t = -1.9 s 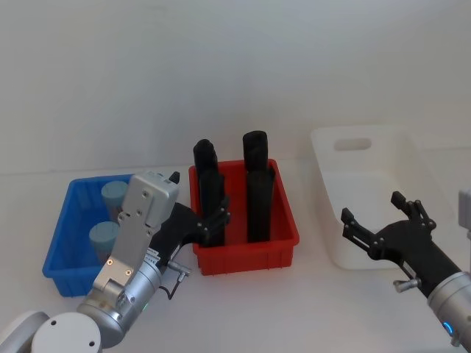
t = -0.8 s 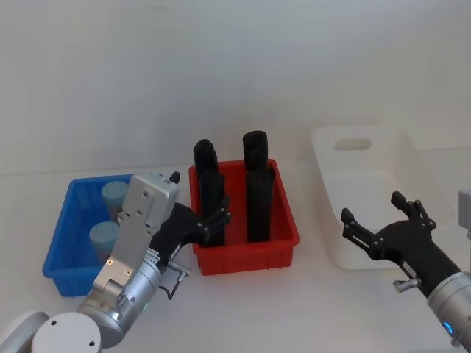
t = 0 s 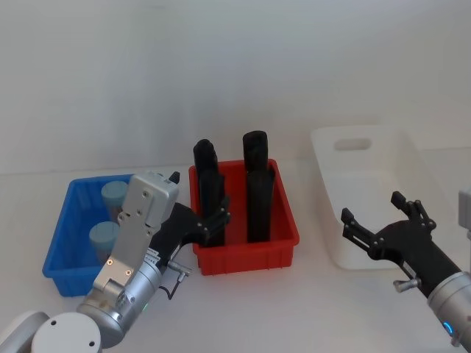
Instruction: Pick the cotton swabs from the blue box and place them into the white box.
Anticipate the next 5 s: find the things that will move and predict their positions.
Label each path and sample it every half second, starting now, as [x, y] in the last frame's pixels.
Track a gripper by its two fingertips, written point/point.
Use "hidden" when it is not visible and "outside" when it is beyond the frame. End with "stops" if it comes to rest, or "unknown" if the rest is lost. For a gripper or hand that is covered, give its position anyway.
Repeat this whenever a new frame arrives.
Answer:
cotton swab jar with light blue lid: [107, 242] [107, 242] hidden [107, 242] [107, 242] [107, 242] [107, 242] [107, 242] [108, 242] [109, 238] [119, 220]
robot's left gripper: [176, 179]/[224, 201] [174, 177]/[221, 199] [155, 174]/[201, 191] [122, 182]/[167, 193] [102, 196]/[147, 203] [87, 212]/[131, 218] [83, 223]/[126, 227] [84, 228]/[126, 231] [91, 231]/[123, 232] [93, 227]/[121, 229] [102, 202]/[130, 207]

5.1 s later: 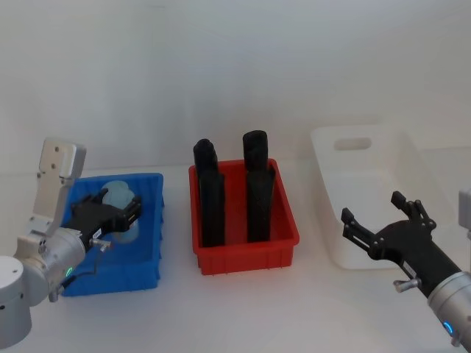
cotton swab jar with light blue lid: [121, 216] [149, 195] [183, 189] [206, 191] [209, 191] [212, 192] [215, 192] stops
robot's left gripper: [107, 195]/[135, 201] [136, 172]/[164, 182] [171, 163]/[198, 177] [196, 163]/[221, 179] [203, 163]/[228, 179] [206, 163]/[230, 180] [206, 163]/[231, 180] [206, 163]/[231, 180] [206, 163]/[231, 180] [205, 162]/[231, 180] [199, 159]/[236, 185]
robot's right gripper: [345, 213]/[392, 196] [345, 213]/[392, 196] [345, 213]/[392, 196] [345, 213]/[392, 196] [323, 215]/[369, 194] [276, 224]/[317, 194] [226, 234]/[262, 196] [206, 229]/[240, 191] [195, 220]/[227, 185] [193, 210]/[214, 187] [194, 207]/[216, 184]

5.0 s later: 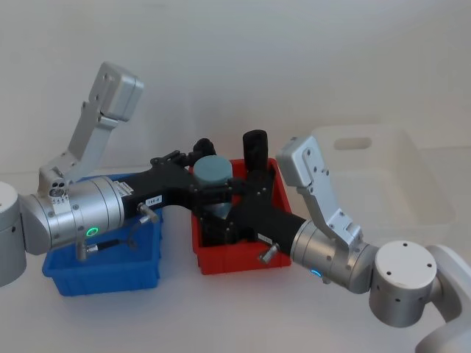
cotton swab jar with light blue lid: [214, 188] [242, 180] [295, 168] [353, 158] [375, 183] [389, 216] [391, 228] [390, 232] stops
robot's left gripper: [199, 159]/[236, 185] [200, 159]/[236, 185] [200, 159]/[236, 185] [200, 159]/[236, 185] [199, 159]/[236, 185] [199, 159]/[236, 185] [200, 159]/[236, 185] [199, 159]/[236, 185] [197, 161]/[235, 186] [190, 167]/[231, 192] [182, 173]/[227, 197]
robot's right gripper: [194, 207]/[216, 184] [217, 198]/[240, 178] [271, 182]/[297, 166] [328, 169]/[357, 157] [375, 167]/[405, 160] [384, 181]/[412, 176] [373, 182]/[415, 175] [378, 160]/[422, 153] [378, 161]/[422, 154] [371, 176]/[416, 166] [359, 193]/[405, 180]

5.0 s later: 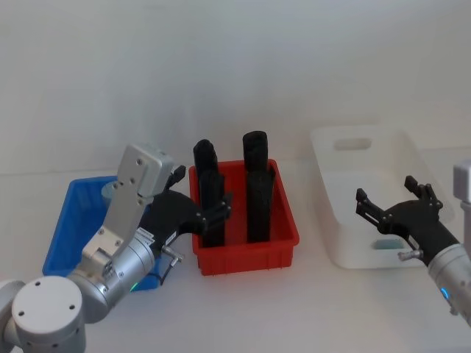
black cylindrical roll: [260, 205] [260, 205] [260, 205] [260, 205] [260, 205] [260, 205] [260, 205] [260, 205] [260, 205] [259, 204] [263, 193]
robot's right gripper: [359, 193]/[405, 180] [347, 210]/[394, 194] [345, 213]/[392, 196] [344, 213]/[391, 196] [330, 213]/[374, 193] [301, 206]/[340, 184] [274, 205]/[309, 182] [250, 208]/[281, 183] [237, 206]/[266, 182] [236, 198]/[253, 183] [243, 179]/[256, 168]

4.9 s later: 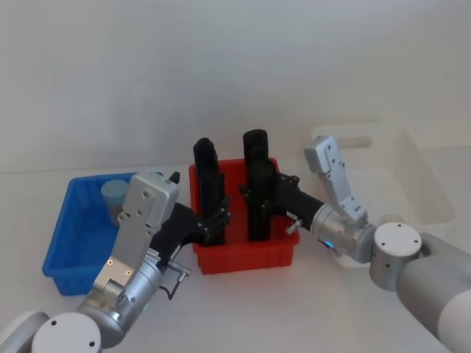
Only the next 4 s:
cotton swab jar with light blue lid: [390, 232] hidden [390, 232] [390, 232] [390, 232] [395, 233] [401, 232] stops
black cylindrical roll: [261, 199] [273, 170] [298, 143] [336, 129] [376, 138] [384, 182] [358, 199] [347, 207] [347, 207]
robot's right gripper: [241, 186]/[255, 174] [254, 156]/[268, 146] [280, 125]/[297, 116] [321, 109]/[340, 102] [361, 114]/[382, 108] [376, 134]/[401, 129] [363, 147]/[408, 137] stops

